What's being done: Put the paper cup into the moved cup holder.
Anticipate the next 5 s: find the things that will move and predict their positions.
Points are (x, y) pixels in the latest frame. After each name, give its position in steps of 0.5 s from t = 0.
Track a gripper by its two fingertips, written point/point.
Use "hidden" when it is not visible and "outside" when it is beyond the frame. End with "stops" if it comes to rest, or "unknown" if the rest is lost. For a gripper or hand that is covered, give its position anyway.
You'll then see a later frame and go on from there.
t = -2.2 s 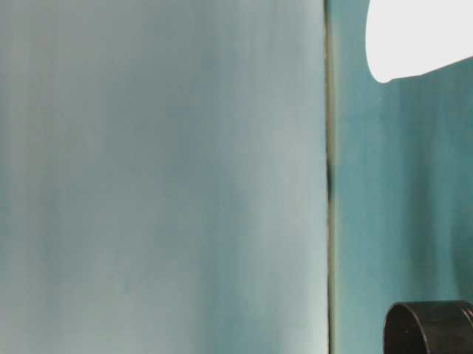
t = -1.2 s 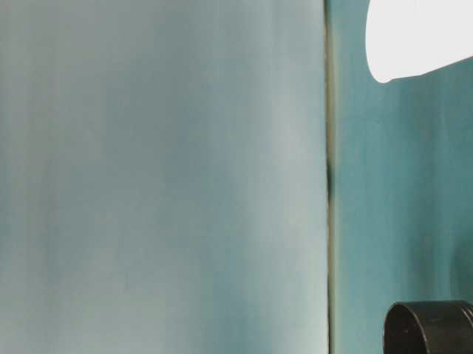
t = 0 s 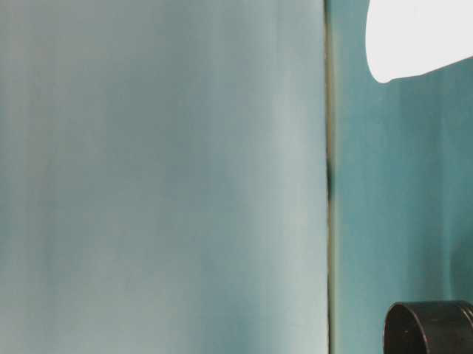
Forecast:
black cup holder with handle: (432, 341) (432, 341) (432, 341) (427, 332) (419, 316) (410, 301) (403, 183) (418, 152) (426, 149) (431, 150) (432, 153)
left gripper: outside outside outside outside outside outside (395, 235)/(408, 243) (412, 207)/(425, 210) (426, 204)/(441, 208) (438, 206)/(453, 210) (445, 208)/(461, 211)

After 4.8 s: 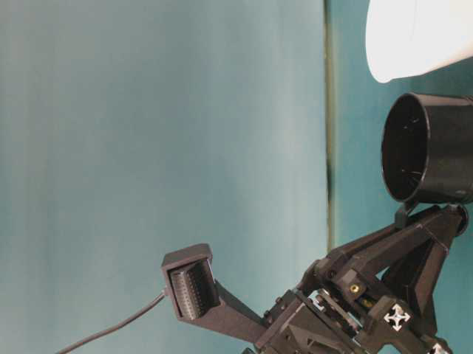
white paper cup: (418, 29) (418, 29) (418, 29) (418, 29) (418, 29) (418, 29) (418, 29) (418, 29) (418, 29) (418, 29) (395, 28)
left gripper: (445, 208)/(460, 211) (446, 208)/(462, 211) (426, 212)/(472, 214) (398, 256)/(441, 270) (319, 298)/(345, 322) outside outside outside outside outside outside
right gripper: outside outside outside outside outside outside outside outside (363, 14)/(357, 8) (420, 22)/(405, 18) (403, 21)/(387, 18)

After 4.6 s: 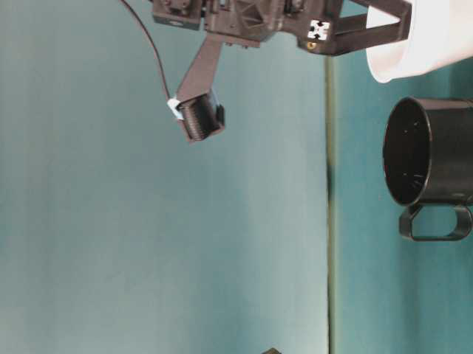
white paper cup: (418, 29) (386, 28) (339, 51) (291, 129) (351, 153) (375, 153) (386, 151) (396, 150) stops
right gripper: (436, 24)/(418, 21) (390, 19)/(375, 17) (333, 41)/(322, 41) (285, 124)/(276, 124) (351, 148)/(336, 147) (381, 149)/(364, 147) (381, 145)/(369, 145) (381, 143)/(372, 143) (368, 150)/(357, 140) (355, 156)/(341, 136) (319, 136)/(312, 121)

